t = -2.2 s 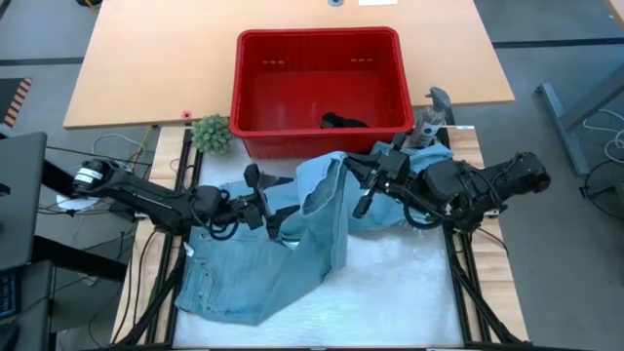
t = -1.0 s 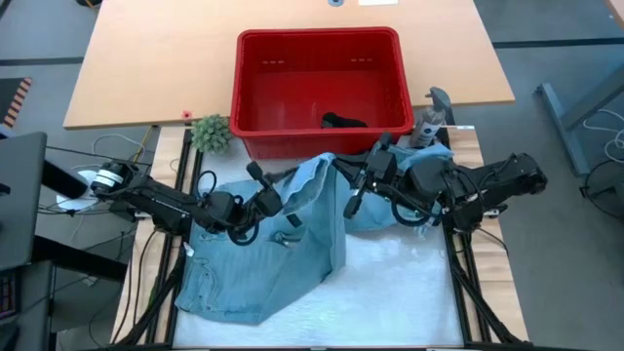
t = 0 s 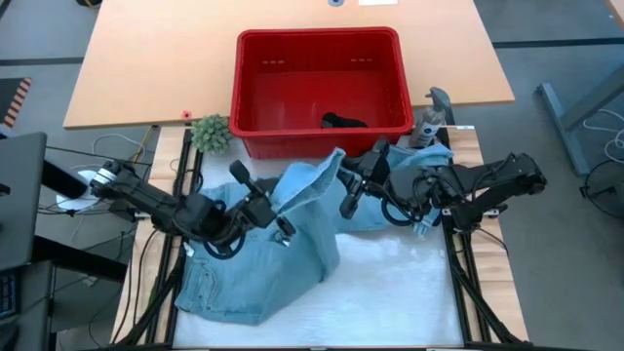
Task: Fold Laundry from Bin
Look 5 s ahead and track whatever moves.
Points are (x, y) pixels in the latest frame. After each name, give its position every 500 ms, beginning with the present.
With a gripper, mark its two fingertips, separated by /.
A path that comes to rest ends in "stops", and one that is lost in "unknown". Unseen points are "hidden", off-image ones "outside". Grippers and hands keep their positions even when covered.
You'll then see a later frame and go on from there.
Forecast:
light blue jeans: (293, 232) (291, 228) (289, 223) (284, 212) (279, 199) stops
robot's left gripper: (295, 169)/(295, 169) (280, 143)/(280, 143) (275, 116)/(275, 116) (243, 81)/(243, 81) (193, 52)/(193, 52) (194, 48)/(194, 48) (201, 41)/(201, 41) (215, 41)/(215, 41) stops
robot's right gripper: (328, 166)/(332, 160) (332, 212)/(341, 200) (319, 242)/(328, 231) (317, 248)/(326, 239) (285, 236)/(293, 225) (265, 217)/(271, 206) (263, 208)/(271, 197) (251, 211)/(255, 198) (258, 196)/(265, 185) (241, 200)/(248, 187) (242, 195)/(252, 178)

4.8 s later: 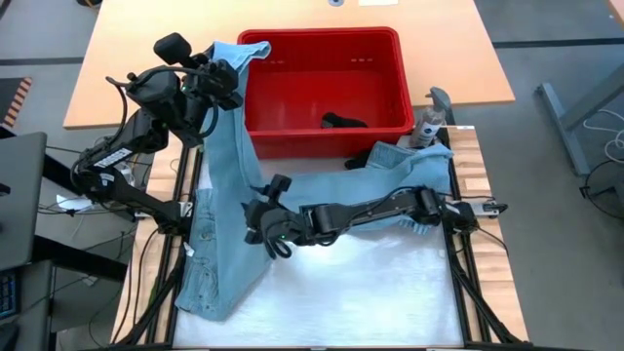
light blue jeans: (281, 196) (281, 196) (281, 194) (280, 194) (280, 197) (281, 205) (283, 210) (285, 219) (284, 224) (285, 229) (295, 232)
robot's left gripper: (213, 42)/(213, 42) (213, 42)/(213, 42) (214, 44)/(214, 44) (200, 55)/(200, 55) (200, 71)/(200, 71) (199, 87)/(199, 87) (213, 99)/(213, 99) (231, 131)/(231, 131) (217, 147)/(217, 147) (218, 181)/(218, 181) (289, 244)/(289, 244)
robot's right gripper: (243, 201)/(251, 184) (242, 191)/(252, 176) (258, 174)/(264, 168) (265, 170)/(265, 170) (265, 173)/(265, 173) (268, 192)/(268, 192) (285, 179)/(285, 179) (291, 187)/(291, 187) (303, 180)/(303, 180) (304, 193)/(304, 193) (313, 210)/(313, 209)

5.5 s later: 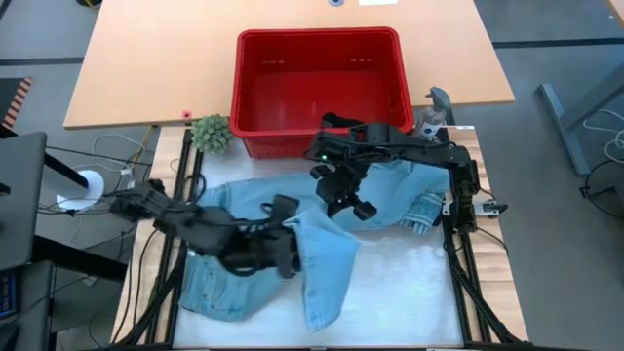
robot's left gripper: (353, 242)/(353, 242) (367, 238)/(367, 238) (363, 231)/(363, 231) (358, 229)/(358, 229) (379, 210)/(379, 210) (421, 250)/(421, 250) (433, 276)/(432, 280) (424, 279)/(426, 297) (399, 245)/(403, 262) (380, 277)/(376, 298) (312, 253)/(310, 276)
robot's right gripper: (329, 218)/(329, 218) (334, 221)/(333, 220) (346, 223)/(340, 216) (398, 210)/(386, 198) (468, 200)/(451, 187) (464, 207)/(448, 192) (473, 224)/(455, 209) (471, 230)/(452, 215) (440, 234)/(429, 220) (429, 238)/(421, 223) (405, 258)/(403, 242)

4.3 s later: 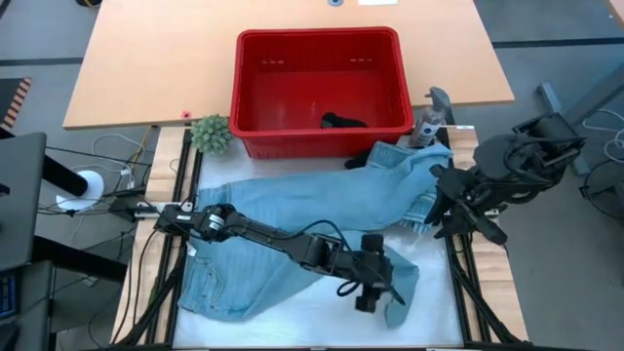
robot's left gripper: (395, 269)/(393, 289) (343, 265)/(339, 287) (285, 252)/(289, 277) (268, 259)/(279, 278) (252, 269)/(263, 284) (245, 275)/(256, 290) (241, 265)/(251, 281) (240, 264)/(250, 279) (235, 262)/(247, 274) stops
robot's right gripper: (434, 239)/(425, 225) (417, 238)/(413, 223) (369, 279)/(368, 266) (359, 278)/(359, 276) (356, 286)/(356, 286) (357, 285)/(357, 282) (350, 274)/(352, 261) (356, 266)/(356, 266) (360, 281)/(360, 280) (378, 308)/(378, 308) (423, 335)/(422, 334)

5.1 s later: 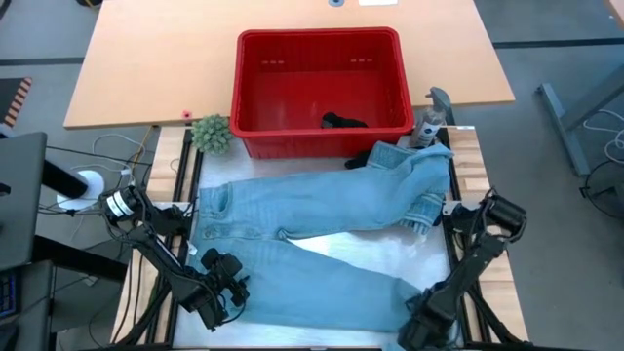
robot's right gripper: (434, 340)/(433, 339) (425, 315)/(425, 313) (429, 310)/(435, 295) (435, 314)/(440, 300) (439, 275)/(439, 275) (416, 292)/(417, 282) (440, 304)/(457, 295) (425, 309)/(443, 302) (392, 349)/(398, 330) (395, 336)/(400, 319) (401, 326)/(401, 325)

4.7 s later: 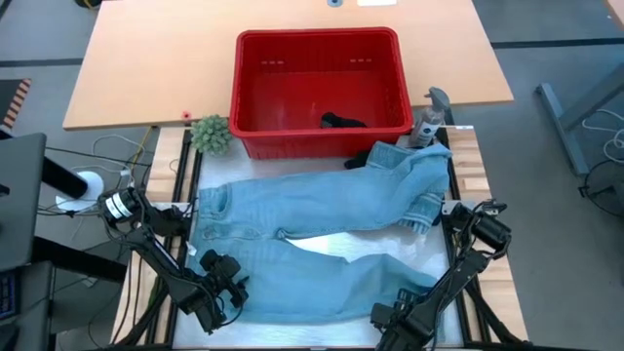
light blue jeans: (315, 245) (318, 243) (320, 242) (320, 242) (313, 244) (308, 246) (313, 249) (317, 252) (321, 253) stops
robot's left gripper: (235, 266)/(245, 279) (236, 265)/(246, 279) (237, 265)/(246, 278) (236, 265)/(246, 278) (240, 276)/(250, 289) (218, 273)/(230, 285) (216, 272)/(225, 287) stops
robot's right gripper: (398, 335)/(402, 321) (410, 326)/(410, 325) (466, 300)/(465, 299) (467, 295)/(466, 294) (391, 242)/(390, 241) (349, 276)/(348, 275) (438, 328)/(436, 327) (472, 347)/(471, 346) (491, 339)/(486, 334) (470, 327)/(467, 313) (414, 298)/(416, 286)

